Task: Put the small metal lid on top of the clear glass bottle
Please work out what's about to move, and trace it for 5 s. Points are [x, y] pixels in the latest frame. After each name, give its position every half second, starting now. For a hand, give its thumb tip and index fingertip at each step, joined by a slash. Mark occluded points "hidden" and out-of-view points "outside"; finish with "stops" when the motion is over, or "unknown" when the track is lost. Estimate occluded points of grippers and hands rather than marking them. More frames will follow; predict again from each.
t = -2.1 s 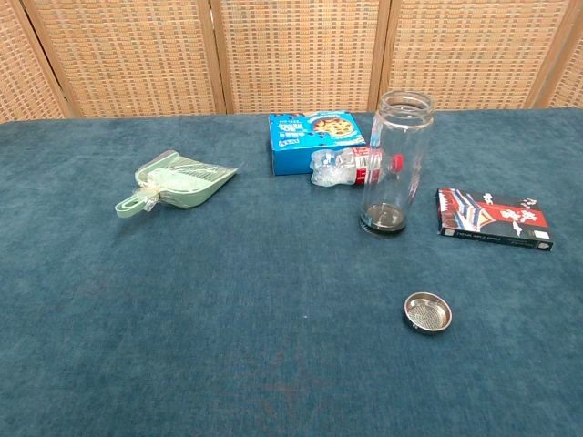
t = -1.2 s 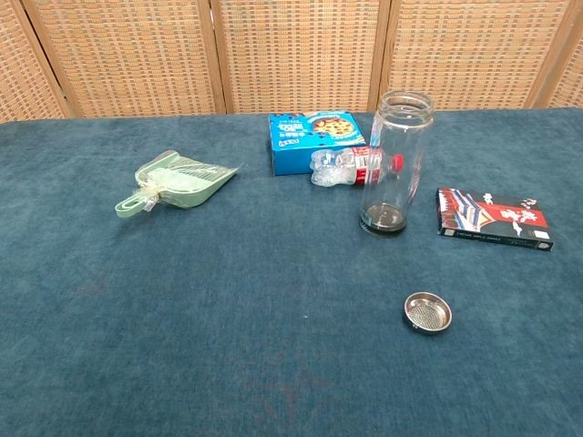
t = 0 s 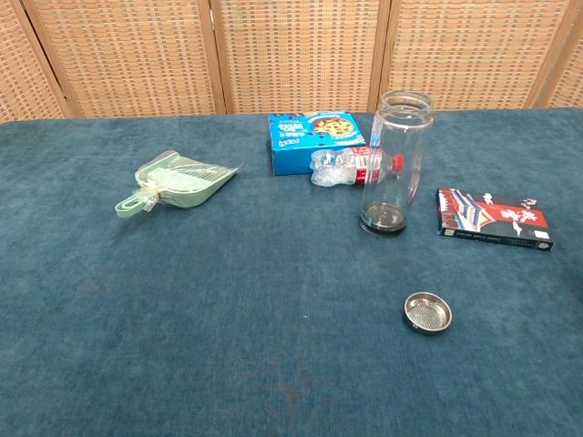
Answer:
five-fingered robot hand: outside [581, 259]/[536, 174] [520, 284]/[483, 211] [488, 292]/[458, 228] [467, 300]/[443, 246] [449, 303]/[432, 259] [440, 308]/[427, 271] [434, 315]/[423, 280] [428, 318]/[420, 288] [424, 318]/[419, 292] [423, 313]/[421, 292]

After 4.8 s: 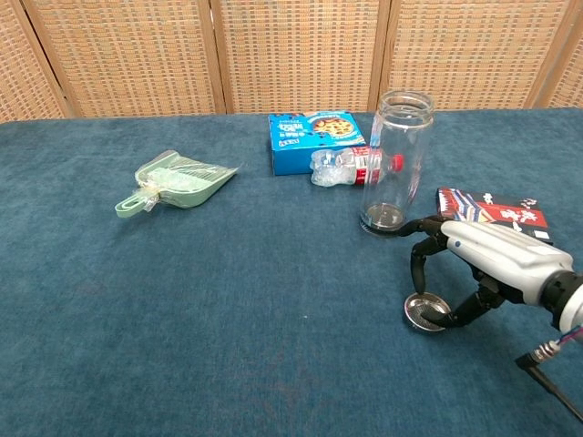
small metal strainer lid: [427, 313] [428, 313] [428, 311] [428, 310] [428, 310] [430, 306] [441, 287] [487, 242] [510, 178] [500, 118] [475, 72]
five-fingered robot hand: [423, 315]/[420, 292] [425, 309]/[423, 293] [429, 306]/[430, 294] [430, 305]/[433, 295] [429, 304]/[432, 297] [430, 301]/[433, 293] [441, 281]/[445, 273] [488, 232]/[492, 224] [512, 166]/[517, 157] [501, 104]/[506, 95] [475, 56]/[479, 46]

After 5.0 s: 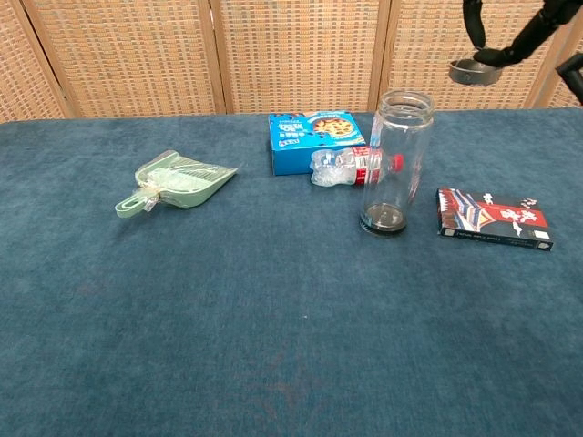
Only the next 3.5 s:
small metal strainer lid: [475, 72] [435, 73] [412, 86] [409, 97] [406, 107] stops
five-fingered robot hand: [475, 56]/[479, 46] [435, 57]/[438, 48] [411, 72]/[414, 63] [408, 84]/[411, 74] [411, 99]/[408, 81] [420, 105]/[403, 68] [463, 65]/[441, 13] outside

